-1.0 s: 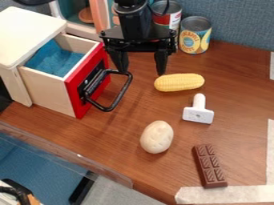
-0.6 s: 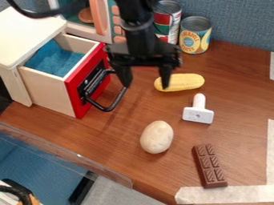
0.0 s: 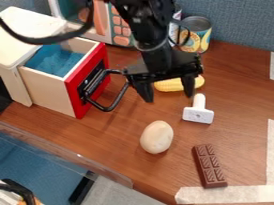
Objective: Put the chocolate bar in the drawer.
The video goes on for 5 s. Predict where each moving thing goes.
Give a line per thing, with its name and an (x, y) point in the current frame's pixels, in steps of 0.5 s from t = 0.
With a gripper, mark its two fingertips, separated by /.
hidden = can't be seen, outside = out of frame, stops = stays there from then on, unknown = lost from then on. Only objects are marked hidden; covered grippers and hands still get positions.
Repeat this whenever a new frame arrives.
brown chocolate bar: (209, 166) (209, 166) (209, 166) (209, 166) (209, 166) (211, 166) (214, 161) (215, 145) (191, 108) (144, 66) (110, 42)
black robot gripper: (149, 102)/(190, 97) (174, 128)/(216, 126) (193, 142)/(236, 141) (197, 152)/(240, 150) (196, 163)/(239, 160) (194, 171)/(231, 170) (199, 169)/(229, 166) (201, 153)/(233, 148) (176, 118)/(209, 108) (133, 80)/(162, 67) (101, 57)/(127, 43)

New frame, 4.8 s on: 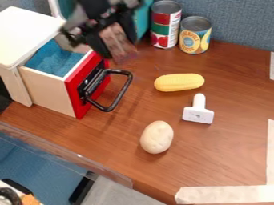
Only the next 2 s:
brown chocolate bar: (116, 42) (100, 42) (84, 43) (69, 44) (68, 62)
black robot gripper: (107, 57)/(134, 42) (91, 56)/(117, 44) (76, 56)/(100, 46) (60, 55)/(83, 48) (52, 58)/(81, 50)

